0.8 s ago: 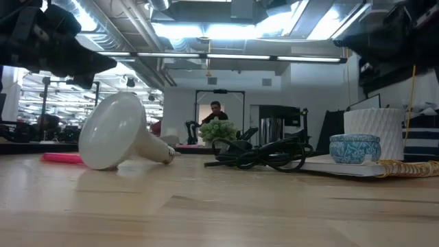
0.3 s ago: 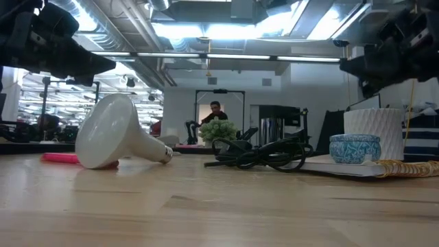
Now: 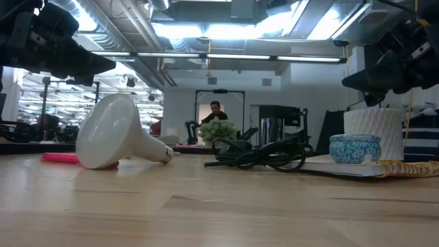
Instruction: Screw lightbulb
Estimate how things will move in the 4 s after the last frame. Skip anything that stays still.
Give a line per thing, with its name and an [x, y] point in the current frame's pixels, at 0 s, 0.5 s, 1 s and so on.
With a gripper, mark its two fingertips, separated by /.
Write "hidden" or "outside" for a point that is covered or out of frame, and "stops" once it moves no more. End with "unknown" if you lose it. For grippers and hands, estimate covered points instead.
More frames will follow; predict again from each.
white light bulb: [120, 134] [124, 134] [139, 133] [177, 133] [205, 134] [214, 134] [199, 134] [173, 133] [147, 133]
robot's left gripper: [114, 67]/[114, 67] [114, 66]/[114, 66] [112, 53]/[112, 53] stops
robot's right gripper: [345, 84]/[344, 85] [347, 93]/[347, 94] [351, 61]/[351, 62] stops

